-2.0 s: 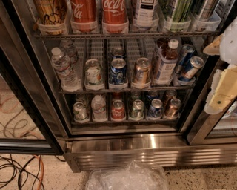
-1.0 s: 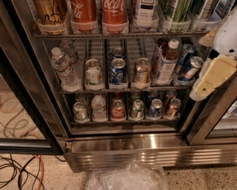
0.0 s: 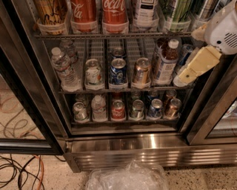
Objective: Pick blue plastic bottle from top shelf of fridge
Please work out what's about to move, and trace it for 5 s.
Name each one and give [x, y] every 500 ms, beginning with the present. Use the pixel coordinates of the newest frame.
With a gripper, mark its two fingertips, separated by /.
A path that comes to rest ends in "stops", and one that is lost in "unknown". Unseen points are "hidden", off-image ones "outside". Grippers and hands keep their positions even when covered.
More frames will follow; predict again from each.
robot gripper with yellow fingers: [177, 82]/[192, 35] [165, 69]/[185, 28] [152, 56]/[178, 22] [141, 44]/[169, 16] [133, 32]/[161, 9] [131, 27]/[159, 6] [129, 23]/[156, 3] [124, 15]/[155, 0] [132, 9]/[164, 0] [136, 5]/[168, 0] [129, 4]/[160, 0]

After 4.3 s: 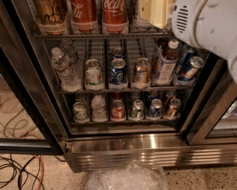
robot gripper with yellow fingers: [139, 6]/[170, 0] [132, 5]/[163, 0] [125, 4]/[155, 0] [121, 4]/[151, 1] [125, 9]/[154, 4] [130, 5]/[158, 2] [133, 3]/[160, 1] [132, 2]/[159, 1] [133, 2]/[156, 1] stops

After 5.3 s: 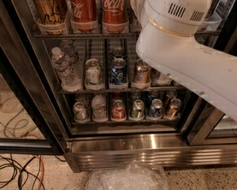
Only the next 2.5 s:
robot gripper with yellow fingers: [133, 0]/[156, 0] [134, 0]/[159, 0] [135, 1]/[161, 1] [135, 15]/[162, 13] [134, 30]/[164, 25] [134, 40]/[165, 33]

